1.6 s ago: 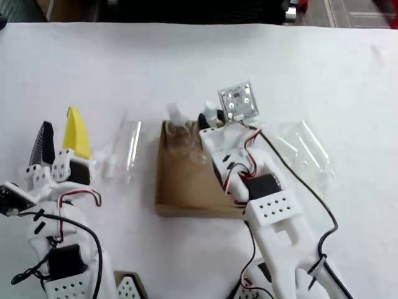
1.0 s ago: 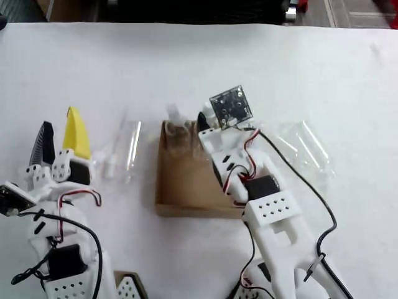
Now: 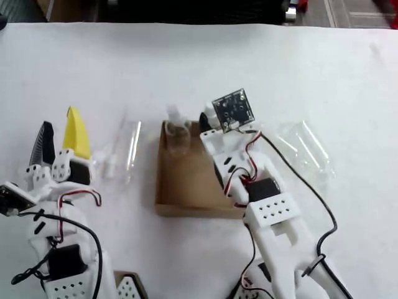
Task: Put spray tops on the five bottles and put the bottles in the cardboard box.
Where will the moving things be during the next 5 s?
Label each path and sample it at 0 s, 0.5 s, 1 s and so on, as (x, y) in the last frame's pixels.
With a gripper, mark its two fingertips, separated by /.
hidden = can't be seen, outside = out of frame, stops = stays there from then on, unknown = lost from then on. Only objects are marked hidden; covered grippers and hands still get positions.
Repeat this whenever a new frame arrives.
left gripper: (47, 121)/(72, 107) (47, 121)/(72, 107) (49, 121)/(75, 107) (56, 120)/(82, 107) (63, 118)/(90, 108) (77, 119)/(99, 112) (95, 121)/(109, 120) (92, 118)/(105, 115) (88, 114)/(100, 110) stops
right gripper: (203, 113)/(220, 110) (205, 116)/(224, 112) (217, 115)/(238, 113) (245, 108)/(266, 112) (274, 102)/(294, 111) (288, 101)/(305, 111) (293, 103)/(305, 112) (292, 102)/(304, 112) (291, 102)/(303, 112) (290, 102)/(302, 110) (288, 103)/(302, 107)

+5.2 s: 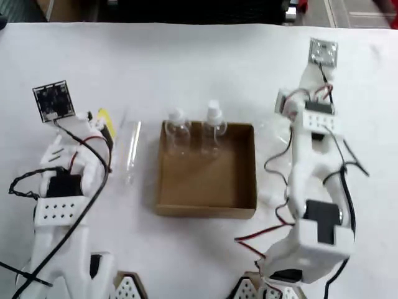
clear uncapped bottle: hidden (310, 149) (310, 149) (310, 149) (310, 149) (318, 154) (326, 159) (339, 176) (359, 219) (354, 214) (358, 203)
right gripper: (287, 103)/(302, 105) (279, 105)/(294, 101) (313, 127)/(327, 121) (353, 156)/(365, 148) (305, 123)/(321, 114) (319, 134)/(334, 125) (333, 146)/(346, 136) (348, 166)/(360, 155) (364, 203)/(376, 192) (370, 218)/(379, 202) (349, 225)/(351, 196)

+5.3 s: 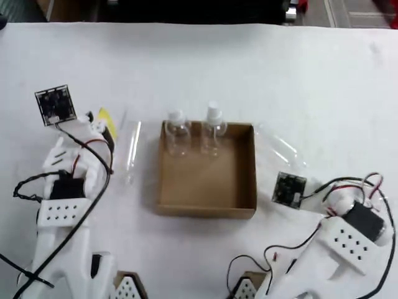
clear uncapped bottle: (359, 204) (359, 204) (359, 204) (359, 204) (364, 213) (374, 208) (374, 169) (344, 106) (244, 92) (192, 114) (170, 129)
left gripper: (90, 111)/(103, 108) (90, 111)/(103, 108) (90, 111)/(103, 108) (90, 111)/(103, 108) (90, 111)/(103, 108) (90, 111)/(103, 108) (90, 111)/(103, 108) (74, 117)/(84, 111) (121, 145)/(160, 146) (141, 154)/(180, 167) (147, 151)/(179, 176)
right gripper: (339, 218)/(345, 188) (328, 213)/(333, 181) (326, 215)/(329, 186) (324, 218)/(328, 188) (327, 220)/(331, 201) (340, 207)/(343, 193) (353, 149)/(362, 135) (334, 77)/(357, 78) (239, 74)/(261, 65) (178, 89)/(197, 79) (146, 111)/(164, 100)

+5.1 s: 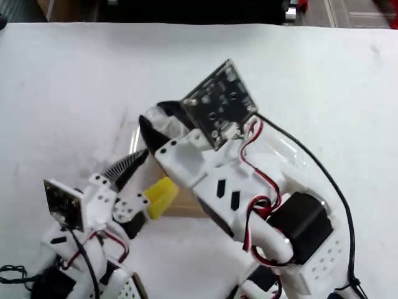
clear uncapped bottle: (167, 132) (170, 131) (201, 122) (274, 120) (256, 130) (244, 129) (240, 132) (238, 135) (237, 138) stops
left gripper: (148, 150)/(178, 177) (134, 140)/(170, 156) (120, 140)/(162, 146) (67, 135)/(106, 126) (52, 127)/(85, 111) stops
right gripper: (141, 116)/(159, 104) (157, 119)/(174, 108) (189, 110)/(207, 100) (270, 102)/(287, 99) (244, 104)/(261, 103) (237, 102)/(253, 101) (234, 107)/(251, 105) (232, 113)/(248, 111) (230, 117)/(246, 114) stops

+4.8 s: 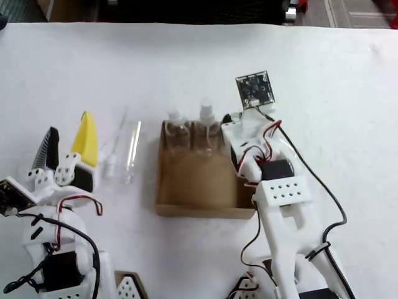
left gripper: (53, 127)/(86, 111) (53, 127)/(86, 111) (53, 127)/(86, 111) (53, 127)/(86, 111) (53, 127)/(86, 111) (53, 127)/(86, 111) (63, 126)/(96, 112) stops
right gripper: (227, 115)/(244, 113) (230, 118)/(249, 116) (233, 120)/(252, 117) (246, 118)/(266, 117) (279, 114)/(302, 117) (312, 109)/(339, 118) (329, 118)/(355, 125) (295, 173)/(315, 154) (275, 212)/(290, 192) (273, 207)/(286, 189) (283, 208)/(294, 190)

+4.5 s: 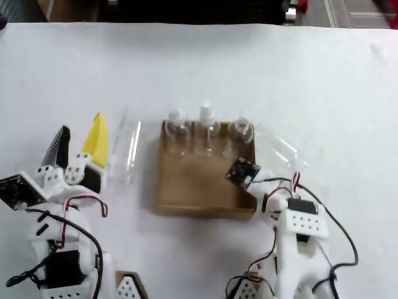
white spray top: hidden hidden (276, 205) (276, 205) (276, 205) (276, 205) (278, 204) (280, 203) hidden hidden (198, 179)
left gripper: (65, 126)/(99, 113) (65, 126)/(99, 113) (65, 126)/(99, 113) (65, 126)/(99, 113) (65, 126)/(99, 113) (65, 126)/(99, 113) (65, 126)/(99, 113) (65, 126)/(99, 113) (71, 128)/(105, 116) (84, 133)/(120, 124) (98, 139)/(135, 132)
right gripper: (273, 207)/(286, 189) (283, 208)/(294, 190) (292, 209)/(301, 191) (292, 217)/(300, 201) (288, 217)/(295, 201) (287, 215)/(292, 203) (287, 212)/(292, 203) (303, 193)/(311, 184) (301, 170)/(312, 158) (243, 176)/(254, 160) (184, 183)/(195, 163)

